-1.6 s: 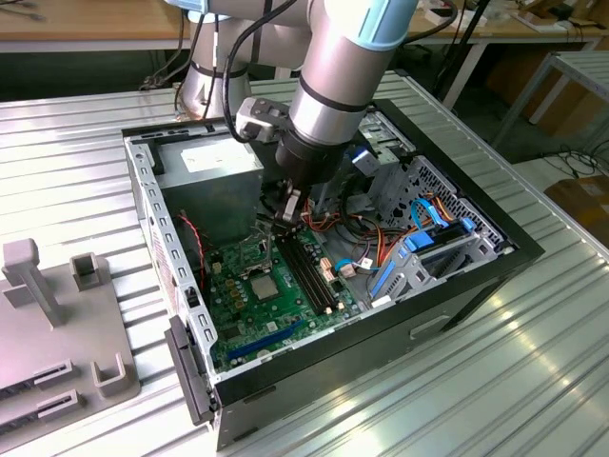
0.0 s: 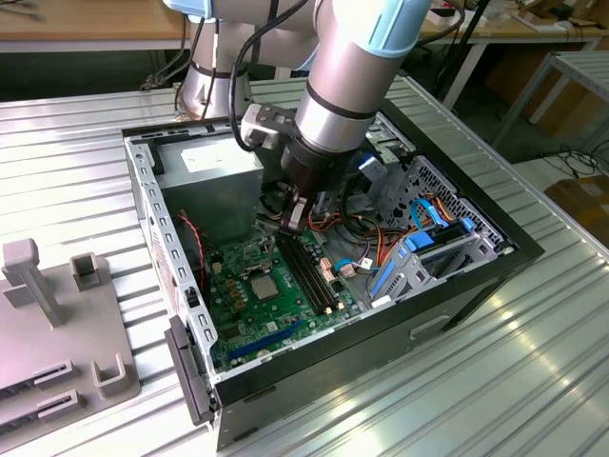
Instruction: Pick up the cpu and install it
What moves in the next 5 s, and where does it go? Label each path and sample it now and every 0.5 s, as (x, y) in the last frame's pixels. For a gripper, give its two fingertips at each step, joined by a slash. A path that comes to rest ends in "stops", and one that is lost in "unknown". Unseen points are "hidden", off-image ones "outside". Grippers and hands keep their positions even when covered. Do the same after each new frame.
metal CPU socket load plate: (255, 254) (256, 256) (257, 259) (258, 261) (260, 271) (264, 287) stops
gripper: (283, 238)/(283, 238) (285, 241)/(285, 241) (287, 245)/(287, 245) (289, 247)/(288, 248) (290, 250)/(290, 250) (290, 249)/(290, 250) (287, 244)/(287, 245) stops

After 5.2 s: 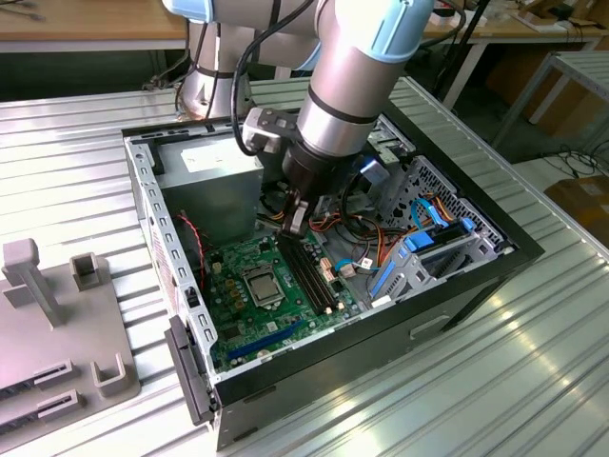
gripper: (285, 241)/(285, 242) (288, 246)/(288, 246) (295, 248)/(295, 249) (300, 247)/(300, 247) (298, 244)/(298, 244) (298, 244)/(298, 244) (298, 244)/(298, 244) (295, 250)/(295, 250) (287, 257)/(287, 258) (282, 261)/(282, 262) (282, 261)/(282, 262)

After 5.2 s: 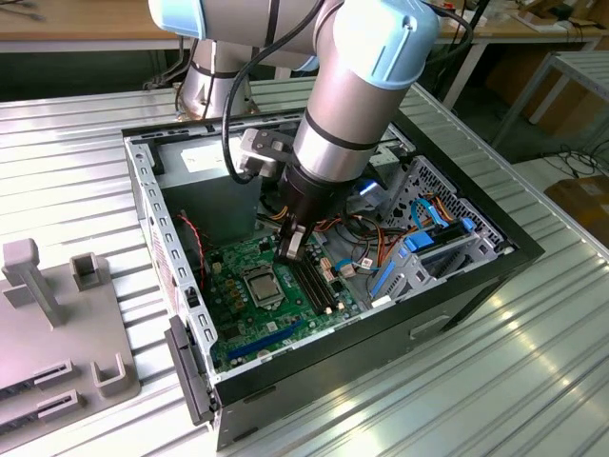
gripper: (282, 261)/(282, 262) (282, 261)/(282, 262) (283, 261)/(283, 261) (289, 259)/(289, 259) (291, 258)/(291, 259) (293, 258)/(293, 258) (296, 257)/(296, 258) stops

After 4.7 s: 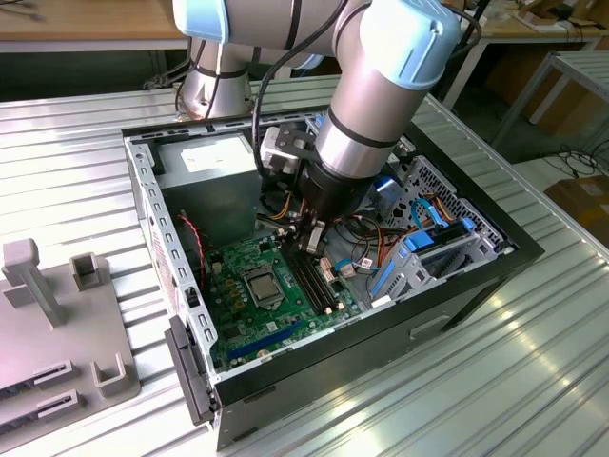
gripper: (298, 257)/(298, 257) (298, 257)/(298, 257) (298, 256)/(297, 256) (297, 255)/(297, 256) (297, 256)/(297, 256) (297, 256)/(297, 256) (297, 255)/(297, 255) (295, 252)/(295, 252) (295, 248)/(295, 249) (293, 244)/(293, 244) (291, 240)/(290, 241)

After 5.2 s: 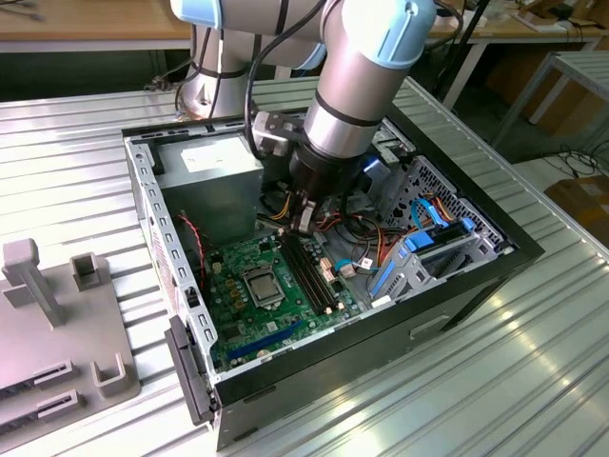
gripper: (290, 240)/(290, 240) (289, 240)/(288, 241) (283, 242)/(283, 242) (283, 245)/(283, 245) (286, 250)/(285, 251) (286, 251)/(286, 252) stops

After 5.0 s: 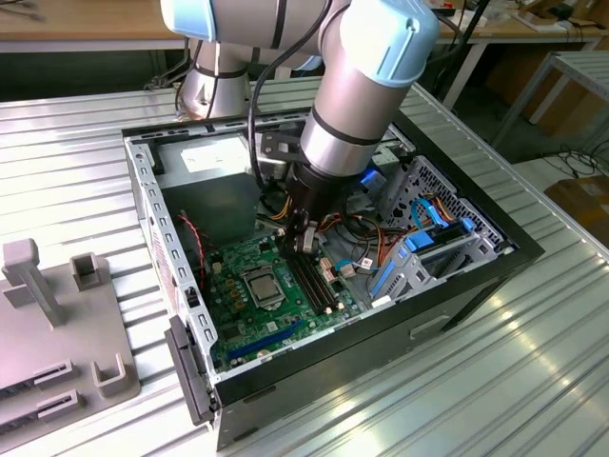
thin metal socket lever: (275, 256) (276, 258) (276, 261) (277, 263) (278, 265) (279, 267) (280, 269) (280, 270) (280, 273) stops
gripper: (287, 255)/(287, 256) (288, 259)/(288, 259) (287, 262)/(287, 262) (287, 264)/(287, 264) (288, 268)/(288, 268) (291, 271)/(291, 272) (291, 274)/(291, 275) (291, 275)/(292, 276) (291, 278)/(292, 279) (292, 281)/(293, 282) (293, 284)/(293, 284)

